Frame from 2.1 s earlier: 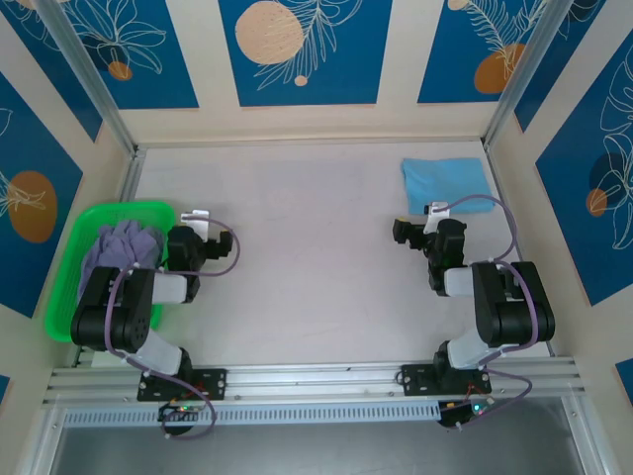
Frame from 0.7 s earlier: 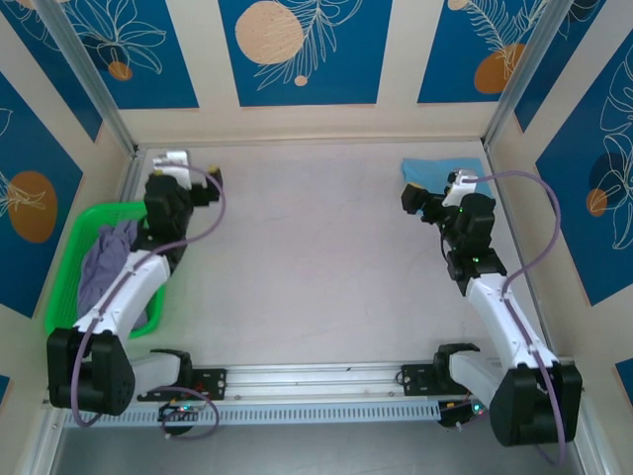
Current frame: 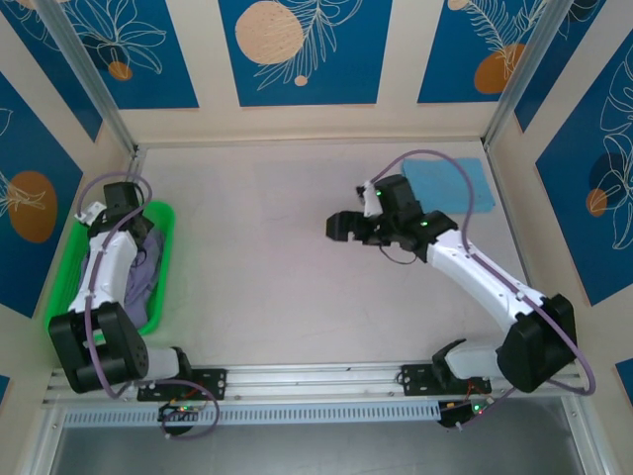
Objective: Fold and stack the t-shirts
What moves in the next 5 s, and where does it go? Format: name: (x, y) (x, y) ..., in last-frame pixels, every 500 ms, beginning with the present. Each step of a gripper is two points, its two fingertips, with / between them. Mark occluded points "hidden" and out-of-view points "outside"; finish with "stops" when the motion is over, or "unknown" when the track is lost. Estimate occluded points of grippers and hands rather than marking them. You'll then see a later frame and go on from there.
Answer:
purple t-shirt: (119, 271) (119, 269) (131, 196) (199, 126) (320, 213) (345, 231) (343, 223) (325, 189) (283, 171) (300, 208) (285, 230)
robot's left gripper: (105, 257)/(131, 228) (137, 265)/(154, 249) (109, 175)/(110, 175) (233, 92)/(238, 90) (259, 200)/(295, 198) (269, 240)/(293, 231) (291, 226)/(291, 226) (265, 104)/(266, 104) (221, 88)/(224, 88) (190, 124)/(214, 112) (210, 211)/(240, 198)
robot's right gripper: (330, 227)/(355, 230) (313, 252)/(339, 250) (318, 245)/(346, 245) (332, 207)/(363, 211) (387, 224)/(417, 240) (396, 252)/(420, 271) (391, 239)/(396, 244) (392, 155)/(393, 156) (403, 143)/(404, 143) (377, 125)/(380, 126) (370, 208)/(392, 219)

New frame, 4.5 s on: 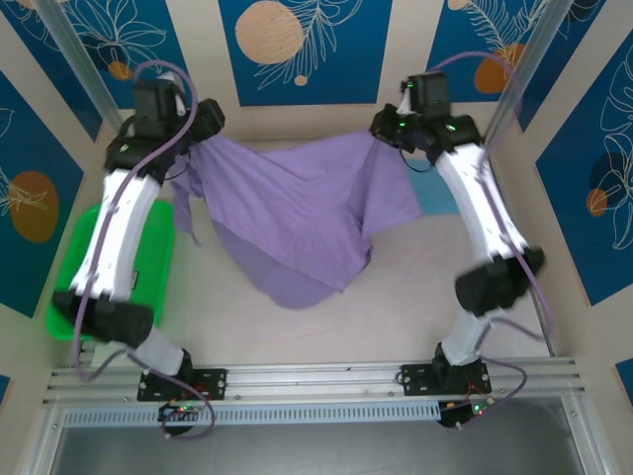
purple t-shirt: (300, 208) (285, 230) (273, 248) (273, 248) (273, 249) (272, 249) (272, 249) (273, 247) (273, 247) (277, 247) (287, 222)
robot's left gripper: (190, 125)/(215, 114) (211, 211)/(241, 198) (289, 265)/(313, 258) (294, 283)/(316, 280) (299, 294)/(317, 297) (307, 292)/(318, 294) (310, 285)/(310, 285) (313, 274)/(324, 277) (315, 278)/(323, 280) (320, 272)/(320, 272) (253, 88)/(253, 88)
robot's right gripper: (376, 126)/(379, 128) (370, 209)/(392, 220) (372, 248)/(386, 258) (372, 250)/(377, 254) (372, 249)/(373, 249) (372, 250)/(373, 250) (373, 244)/(374, 244) (373, 234)/(374, 234) (374, 238)/(374, 238) (376, 235)/(377, 235) (428, 132)/(429, 132)

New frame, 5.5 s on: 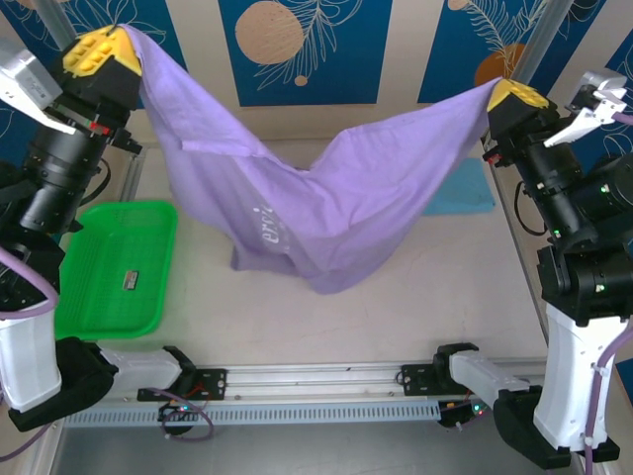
purple t-shirt: (301, 181) (286, 216) (306, 246) (314, 257) (312, 253) (309, 237) (309, 232) stops
robot's left gripper: (124, 32)/(124, 32) (147, 5)/(147, 5) (224, 105)/(252, 98) (197, 181)/(223, 173) (235, 235)/(254, 230) (224, 198)/(241, 192) (210, 189)/(239, 176) (232, 280)/(253, 277) (224, 335)/(241, 329) (223, 345)/(237, 341) (221, 348)/(232, 345)
robot's right gripper: (503, 82)/(504, 82) (481, 64)/(482, 64) (399, 104)/(416, 111) (403, 169)/(425, 183) (366, 233)/(383, 244) (348, 184)/(368, 201) (365, 175)/(388, 194) (425, 267)/(435, 281) (426, 267)/(433, 278) stops

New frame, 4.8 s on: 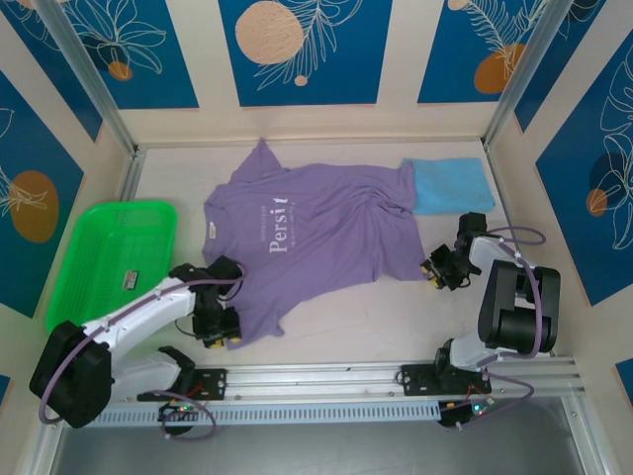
purple t-shirt: (309, 232) (309, 232) (309, 232) (309, 232) (310, 242) (312, 249) (311, 237) (311, 226) (311, 225) (311, 225) (315, 234)
robot's left gripper: (222, 344)/(234, 341) (223, 350)/(232, 347) (231, 346)/(231, 346) (225, 344)/(225, 344) (218, 358)/(218, 358) (216, 350)/(216, 350) (227, 276)/(227, 276) (230, 209)/(232, 208) (213, 214)/(231, 204) (232, 265)/(245, 261) (218, 275)/(231, 271)
robot's right gripper: (424, 271)/(430, 279) (423, 271)/(429, 279) (423, 273)/(429, 281) (428, 280)/(429, 280) (436, 290)/(437, 291) (440, 315)/(441, 316) (441, 283)/(442, 284) (435, 241)/(436, 241) (422, 228)/(435, 241) (387, 267)/(396, 276) (395, 272)/(406, 286)

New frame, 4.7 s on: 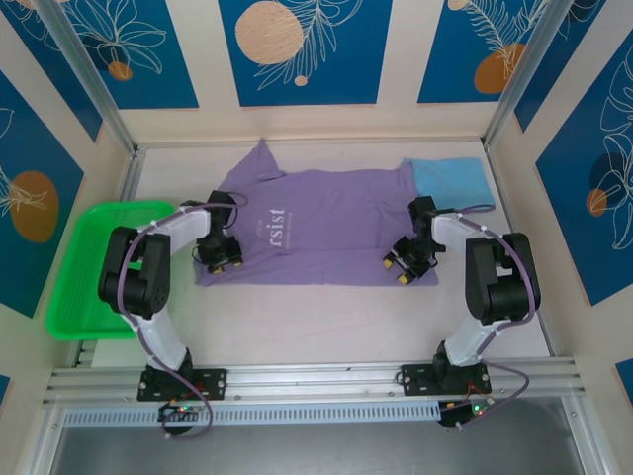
purple t-shirt: (311, 226) (318, 240) (326, 254) (326, 254) (325, 254) stops
robot's left gripper: (221, 270)/(234, 266) (214, 288)/(228, 283) (205, 302)/(218, 297) (235, 290)/(244, 287) (221, 311)/(229, 308) (219, 312)/(227, 307) (219, 312)/(227, 307) (219, 312)/(226, 308) (217, 312)/(224, 308) (215, 312)/(222, 308) (207, 313)/(217, 309)
robot's right gripper: (390, 267)/(400, 278) (397, 281)/(409, 295) (404, 300)/(420, 318) (370, 283)/(388, 295) (279, 270)/(289, 270) (245, 287)/(256, 285) (248, 295)/(257, 292) (254, 291)/(255, 291) (267, 258)/(268, 258) (291, 247)/(292, 247) (309, 235)/(322, 241)

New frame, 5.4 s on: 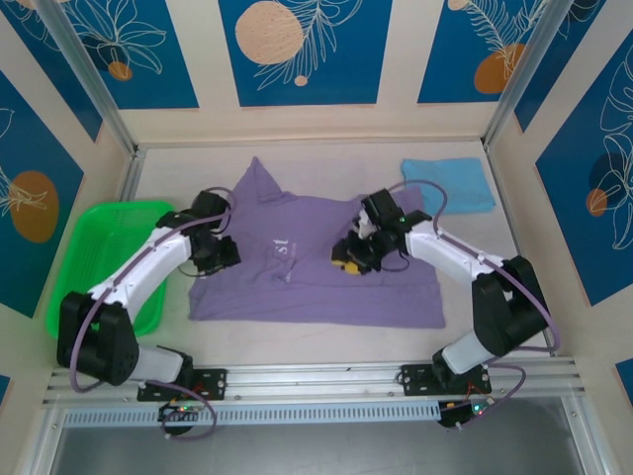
purple t-shirt: (318, 257) (318, 257) (311, 271) stops
robot's left gripper: (224, 268)/(234, 264) (231, 301)/(240, 298) (216, 320)/(226, 316) (224, 201)/(247, 189) (236, 174)/(252, 166) (238, 173)/(246, 167) (244, 168)/(246, 167) (246, 167)/(246, 167) (238, 151)/(238, 151) (237, 167)/(237, 167) (236, 164)/(236, 164)
robot's right gripper: (333, 261)/(343, 267) (355, 311)/(362, 315) (348, 328)/(360, 333) (346, 258)/(365, 268) (375, 227)/(391, 239) (391, 226)/(407, 239) (398, 220)/(413, 234) (405, 210)/(419, 223) (407, 191)/(420, 201) stops

